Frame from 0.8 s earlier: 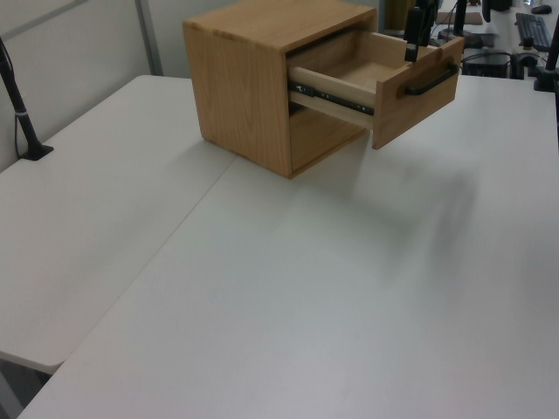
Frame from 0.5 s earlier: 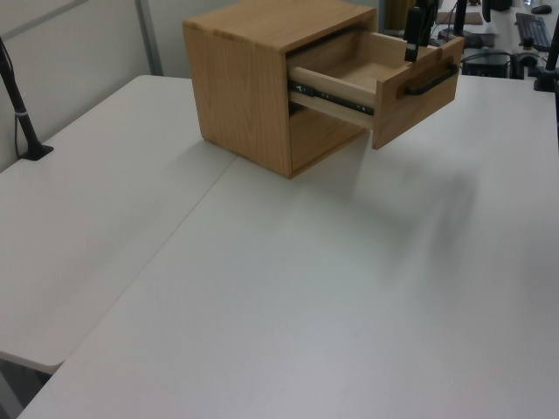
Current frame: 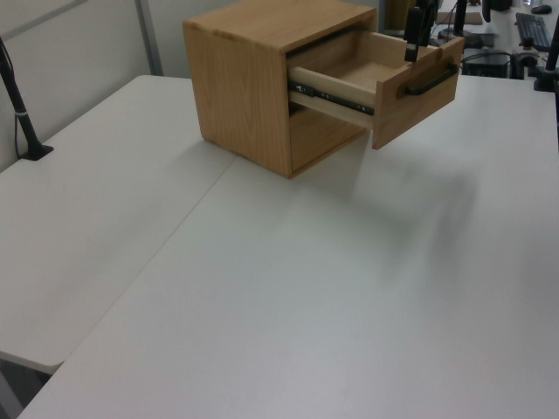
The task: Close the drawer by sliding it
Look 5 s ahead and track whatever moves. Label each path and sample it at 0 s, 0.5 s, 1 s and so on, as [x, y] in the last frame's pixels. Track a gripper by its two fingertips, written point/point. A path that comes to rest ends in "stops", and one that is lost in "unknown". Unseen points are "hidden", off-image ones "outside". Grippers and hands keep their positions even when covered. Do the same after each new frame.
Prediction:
wooden drawer with black handle: [375, 82] [375, 82] [375, 82] [375, 82] [375, 82] [362, 79] [336, 71] [307, 62] [300, 60] stops
gripper: [421, 47]/[410, 61] [424, 47]/[413, 62] [462, 33]/[457, 49] [484, 50]/[480, 63] [464, 91]/[464, 91] [427, 95]/[427, 95] [385, 82]/[385, 82] [352, 68]/[352, 68] [347, 65]/[346, 66] [393, 38]/[378, 42] [426, 32]/[400, 43]

